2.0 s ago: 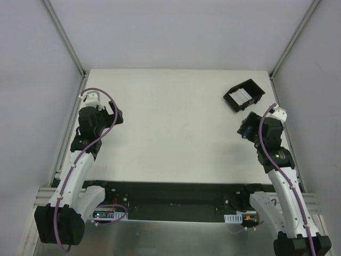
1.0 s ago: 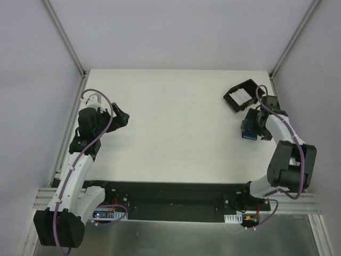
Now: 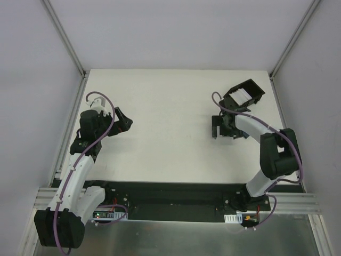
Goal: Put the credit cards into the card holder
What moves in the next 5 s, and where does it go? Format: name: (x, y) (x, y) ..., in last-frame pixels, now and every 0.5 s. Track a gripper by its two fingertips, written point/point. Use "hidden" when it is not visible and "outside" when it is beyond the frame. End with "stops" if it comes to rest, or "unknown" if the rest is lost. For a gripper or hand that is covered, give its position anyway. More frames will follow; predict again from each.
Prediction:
blue card holder: (243, 129) (243, 129) (230, 135) (208, 145) (207, 145) (197, 144) (192, 144) (192, 144) (188, 147) (187, 148) (186, 149)
robot's left gripper: (117, 125)/(132, 120) (119, 126)/(134, 122) (122, 127)/(136, 123) (136, 134)/(150, 132) (165, 132)/(175, 131) (182, 138)/(187, 136) (185, 137)/(187, 136) (162, 125)/(169, 121) (134, 125)/(145, 119) (131, 128)/(143, 122) (153, 127)/(164, 125)
robot's right gripper: (217, 137)/(234, 137) (235, 120)/(251, 123) (221, 130)/(237, 131) (212, 130)/(227, 135) (208, 139)/(217, 145) (202, 139)/(206, 141) (198, 142)/(198, 142) (201, 131)/(201, 131) (194, 141)/(194, 141) (178, 159)/(183, 154) (190, 155)/(201, 155)

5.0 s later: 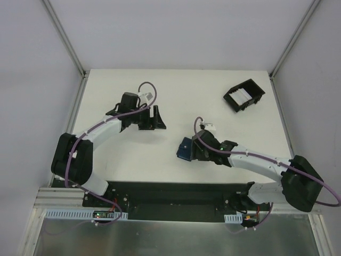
blue card holder: (186, 149) (186, 149) (184, 147) (183, 148) (181, 147) (180, 146) (179, 147) (180, 146) (179, 145) (176, 146) (177, 147)
robot's left gripper: (156, 128)/(166, 127) (168, 146)/(176, 145) (178, 156)/(183, 155) (174, 137)/(180, 136) (174, 141)/(178, 141) (173, 143)/(175, 142) (172, 145)/(173, 144) (173, 145)/(173, 145) (170, 146)/(174, 145) (157, 135)/(168, 135) (172, 133)/(176, 135)
robot's right gripper: (191, 155)/(201, 155) (186, 144)/(195, 148) (178, 135)/(186, 137) (193, 147)/(202, 151) (187, 147)/(191, 150) (188, 147)/(188, 147) (185, 144)/(188, 145) (185, 143)/(188, 144) (186, 141)/(186, 141) (183, 142)/(183, 142) (183, 141)/(183, 141)

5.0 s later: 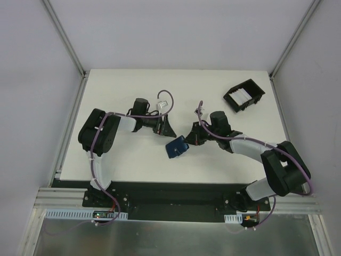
blue card holder: (177, 147) (177, 151) (176, 152) (175, 153) (173, 155) (173, 154) (174, 150) (173, 152) stops
robot's left gripper: (172, 133)/(177, 135) (173, 150)/(175, 151) (174, 148)/(175, 148) (174, 148)/(174, 148) (173, 150)/(173, 150) (173, 146)/(173, 146) (171, 146)/(171, 146) (170, 151)/(170, 151) (169, 150)/(169, 150) (169, 150)/(169, 150) (166, 151)/(169, 151)
robot's right gripper: (183, 141)/(183, 141) (185, 141)/(185, 141) (181, 150)/(183, 150) (178, 152)/(181, 150) (176, 158)/(178, 156) (171, 167)/(171, 167) (184, 162)/(185, 161) (173, 146)/(175, 145) (177, 154)/(179, 153) (185, 156)/(186, 155) (186, 156)/(189, 155)

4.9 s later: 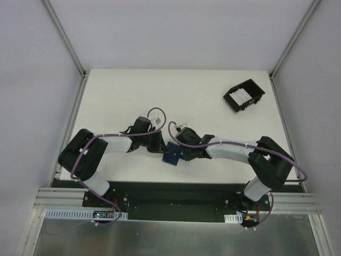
black tray with white cards: (244, 95) (244, 95) (244, 95) (244, 95) (244, 95) (244, 95) (240, 98) (231, 107) (214, 115) (203, 120) (199, 119)
robot's left gripper: (167, 151)/(169, 151) (161, 148)/(170, 147) (155, 138)/(169, 139) (154, 138)/(168, 140) (153, 139)/(167, 141) (152, 139)/(167, 141) (152, 139)/(166, 141) (152, 140)/(166, 142) (151, 144)/(165, 145) (149, 147)/(163, 148) (149, 149)/(163, 149)
robot's right gripper: (186, 156)/(188, 156) (204, 119)/(217, 120) (241, 92)/(255, 100) (254, 92)/(265, 101) (254, 94)/(262, 101) (254, 98)/(258, 102) (254, 99)/(256, 101) (244, 108)/(245, 109) (226, 118)/(227, 119) (216, 123)/(217, 125) (210, 119)/(212, 122)

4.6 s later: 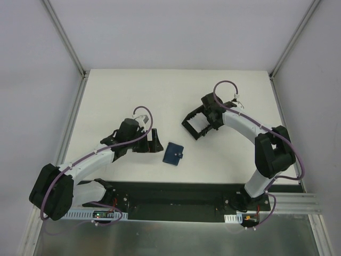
black tray with white cards: (201, 121) (199, 119) (197, 118) (197, 118) (195, 115) (194, 114) (194, 114) (195, 116) (197, 120) stops
robot's right gripper: (214, 122)/(215, 124) (207, 117)/(211, 122) (204, 108)/(214, 113) (206, 129)/(214, 130) (198, 131)/(206, 131) (192, 126)/(201, 124) (195, 108)/(205, 107) (197, 120)/(206, 118) (200, 123)/(209, 121) (210, 115)/(221, 114) (212, 121)/(218, 121)

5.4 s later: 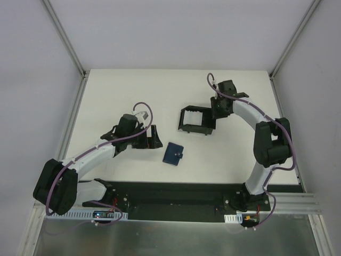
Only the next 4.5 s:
blue card holder: (174, 154) (174, 154) (174, 154) (174, 154) (174, 154) (178, 155) (181, 156) stops
robot's left gripper: (148, 145)/(162, 145) (149, 145)/(163, 145) (148, 145)/(162, 145) (146, 143)/(148, 143) (145, 145)/(147, 145) (146, 147)/(147, 146) (155, 135)/(157, 135) (169, 126)/(169, 126) (174, 123)/(174, 123) (176, 125)/(176, 125)
robot's right gripper: (213, 118)/(216, 118) (212, 114)/(214, 113) (212, 105)/(222, 103) (178, 144)/(184, 143) (174, 149)/(180, 148) (190, 157)/(196, 156) (188, 138)/(199, 138) (194, 114)/(207, 115) (192, 116)/(206, 118) (188, 118)/(202, 120)

